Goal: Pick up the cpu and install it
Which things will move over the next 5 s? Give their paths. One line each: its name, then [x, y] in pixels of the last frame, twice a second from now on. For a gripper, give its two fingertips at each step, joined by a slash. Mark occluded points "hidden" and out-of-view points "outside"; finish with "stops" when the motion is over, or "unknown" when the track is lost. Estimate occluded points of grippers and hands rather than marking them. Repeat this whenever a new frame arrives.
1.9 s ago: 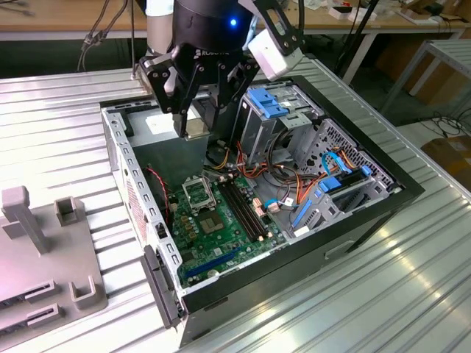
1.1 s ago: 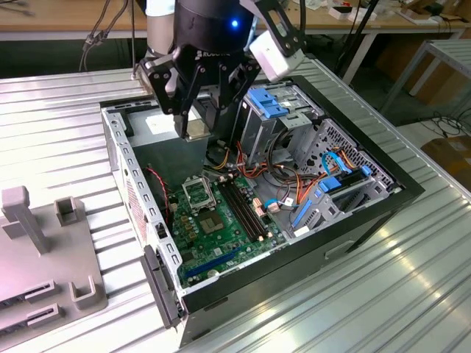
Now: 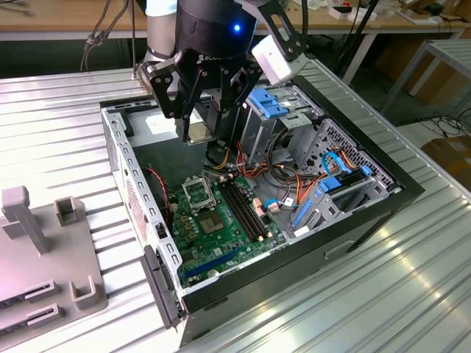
silver square CPU chip: [199, 133] [199, 134] [199, 136] [199, 136] [199, 137] [200, 141] [201, 144] [201, 145] stops
gripper: [210, 132]/[184, 137] [209, 133]/[184, 139] [209, 134]/[184, 140] [209, 135]/[184, 140] [210, 135]/[184, 141] [211, 139]/[185, 145] [211, 142]/[186, 148] stops

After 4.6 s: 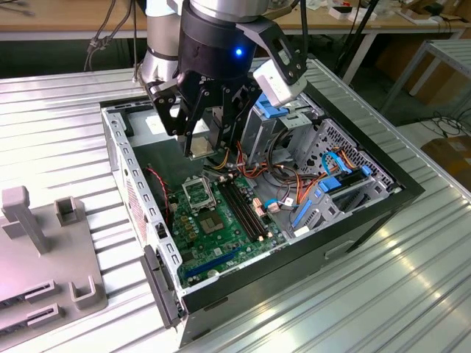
silver square CPU chip: [201, 147] [201, 149] [201, 150] [201, 151] [201, 153] [201, 154] [202, 155] [204, 157] [208, 159] [213, 161] [218, 163]
gripper: [211, 146]/[186, 151] [211, 146]/[186, 152] [211, 148]/[186, 154] [211, 150]/[186, 156] [211, 150]/[186, 156] [211, 150]/[186, 156] [211, 152]/[186, 158] [212, 155]/[187, 161] [213, 156]/[189, 162] [221, 159]/[197, 165] [227, 162]/[205, 168]

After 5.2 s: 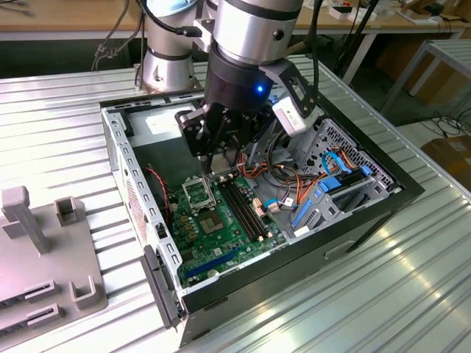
silver square CPU chip: [220, 164] [221, 168] [222, 173] [221, 177] [220, 181] [219, 185] [218, 189] [217, 191] [216, 192] [216, 194] [215, 196]
gripper: [229, 163]/[207, 169] [231, 166]/[210, 172] [230, 171]/[209, 177] [229, 175]/[208, 181] [228, 181]/[207, 187] [227, 185]/[206, 191] [226, 187]/[206, 193] [225, 191]/[205, 197] stops

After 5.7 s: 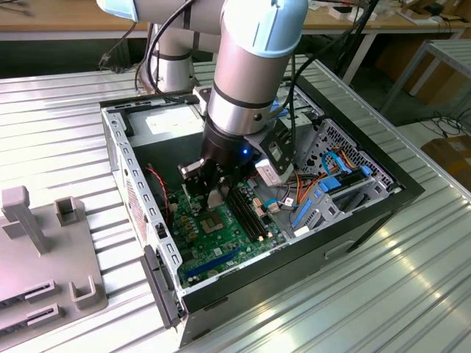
silver square CPU chip: [214, 199] [214, 201] [213, 202] [213, 203] [212, 207] [212, 211] [213, 215] stops
gripper: [223, 197]/[204, 203] [222, 200]/[203, 206] [222, 200]/[203, 206] [221, 202]/[203, 208] [221, 205]/[202, 211] [221, 209]/[202, 215] [220, 213]/[202, 220] [220, 216]/[202, 222] stops

